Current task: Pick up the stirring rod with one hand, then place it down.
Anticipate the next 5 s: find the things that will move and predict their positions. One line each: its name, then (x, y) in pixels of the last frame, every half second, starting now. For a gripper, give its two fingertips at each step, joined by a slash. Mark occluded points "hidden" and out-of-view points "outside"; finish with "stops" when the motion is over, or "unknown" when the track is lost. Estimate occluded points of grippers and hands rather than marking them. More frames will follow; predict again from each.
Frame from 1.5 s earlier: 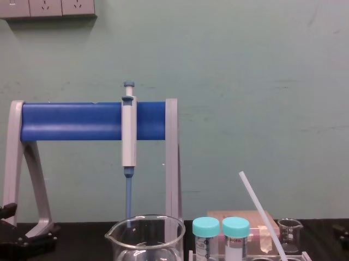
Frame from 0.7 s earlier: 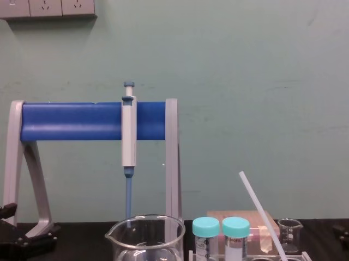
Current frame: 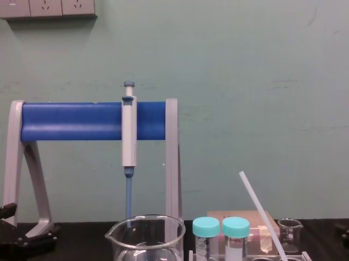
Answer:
white stirring rod: (272, 234) (272, 234) (272, 234) (272, 234) (272, 234) (272, 234) (274, 234) (276, 233) (275, 228) (270, 207) (277, 174)
right black gripper: (336, 230)/(348, 222) (303, 217)/(321, 208) (270, 205)/(294, 195) (236, 192)/(266, 182) (234, 200)/(264, 188) (236, 198)/(262, 188) (243, 195)/(257, 190) (250, 194)/(255, 191) (249, 187)/(255, 185) (246, 163)/(253, 161) (255, 128)/(263, 126)

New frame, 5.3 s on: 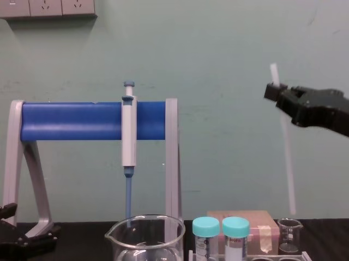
white stirring rod: (285, 140) (296, 145) (306, 149) (306, 148) (304, 147) (302, 146) (301, 145) (300, 145) (300, 147) (300, 151) (294, 164)
right black gripper: (267, 91)/(276, 90) (278, 95)/(287, 94) (287, 99)/(296, 97) (287, 98)/(296, 96) (285, 97)/(294, 95) (283, 97)/(292, 95) (282, 97)/(291, 95) (281, 97)/(290, 96) (281, 99)/(290, 97) (281, 102)/(290, 101) (275, 115)/(284, 114)

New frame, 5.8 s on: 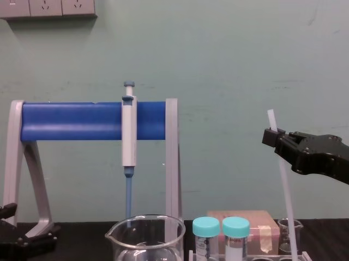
white stirring rod: (286, 184) (285, 194) (284, 205) (282, 215) (282, 221) (282, 223) (280, 227) (284, 230) (279, 231) (270, 234) (270, 234)
right black gripper: (265, 136)/(274, 135) (264, 147)/(273, 146) (264, 158)/(272, 157) (263, 169)/(271, 167) (263, 175)/(271, 174) (262, 179)/(271, 177) (261, 182)/(269, 181) (263, 187)/(271, 185) (256, 187)/(270, 183) (249, 189)/(276, 181) (264, 172)/(300, 162)

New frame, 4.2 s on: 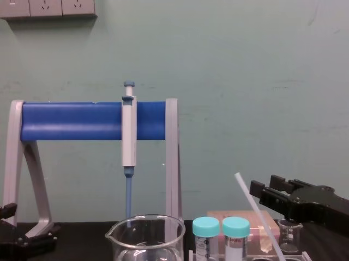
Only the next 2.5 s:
right black gripper: (252, 188)/(272, 182) (246, 190)/(279, 181) (276, 159)/(313, 150) (311, 179)/(343, 171) (318, 184)/(348, 176) (318, 182)/(348, 175)

